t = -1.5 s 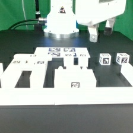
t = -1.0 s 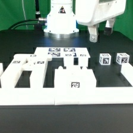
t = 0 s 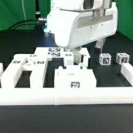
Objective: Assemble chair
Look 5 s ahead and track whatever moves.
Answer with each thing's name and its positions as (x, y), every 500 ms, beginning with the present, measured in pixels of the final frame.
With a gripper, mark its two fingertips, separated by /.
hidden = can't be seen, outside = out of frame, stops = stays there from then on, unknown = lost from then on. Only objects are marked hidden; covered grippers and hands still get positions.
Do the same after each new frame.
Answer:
white chair seat: (75, 79) (75, 79) (75, 79) (75, 79) (75, 79) (75, 79) (79, 79) (99, 81) (109, 83) stops
gripper: (80, 61)/(95, 55) (71, 69)/(94, 65) (73, 69)/(99, 68) (76, 78)/(101, 77) (82, 79)/(101, 79) (91, 79)/(92, 79) (92, 79)/(93, 79) (113, 81)/(114, 81) (126, 83)/(127, 83) (119, 83)/(127, 82) (105, 63)/(130, 61)

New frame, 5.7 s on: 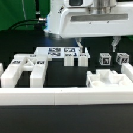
white chair leg: (83, 59) (83, 59) (83, 59) (83, 59) (83, 59) (83, 59) (83, 59) (85, 55) (86, 52) (88, 50) (94, 49)
gripper: (85, 53)/(108, 52) (76, 59)/(97, 59) (73, 57)/(94, 57) (73, 56)/(94, 55) (75, 57)/(96, 57) (74, 62)/(94, 62) (74, 62)/(94, 62) (79, 62)/(88, 62) (82, 48)/(91, 48) (83, 52)/(93, 51) (88, 50)/(99, 49)

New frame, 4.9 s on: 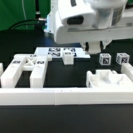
white chair seat: (110, 82) (110, 82) (110, 82) (110, 82) (110, 82) (110, 82) (110, 82) (114, 82) stops
white chair leg: (93, 48) (98, 51) (108, 54) (118, 57) (129, 60) (129, 66) (129, 69) (132, 70) stops
gripper: (88, 49)/(98, 48) (90, 53)/(101, 52) (97, 49)/(109, 49) (108, 48)/(121, 47) (125, 49)/outside (125, 56)/outside (126, 60)/outside (129, 61)/outside (119, 60)/outside (117, 52)/outside (120, 57)/outside

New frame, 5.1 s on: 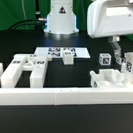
gripper: (122, 57)/outside (123, 62)/outside (129, 64)/outside (129, 64)/outside (130, 64)/outside (130, 64)/outside (123, 63)/outside (121, 64)/outside (124, 64)/outside (127, 65)/outside (129, 65)/outside

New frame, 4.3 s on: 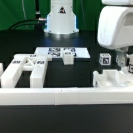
gripper: (125, 65)/outside (130, 64)/outside (128, 64)/outside (129, 64)/outside (129, 63)/outside (125, 61)/outside (122, 62)/outside (120, 63)/outside (123, 64)/outside (130, 63)/outside (129, 63)/outside

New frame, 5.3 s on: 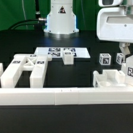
gripper: (130, 62)/outside (126, 62)/outside (120, 62)/outside (121, 63)/outside (124, 63)/outside (130, 63)/outside (130, 63)/outside (130, 62)/outside (130, 62)/outside (123, 61)/outside (123, 64)/outside

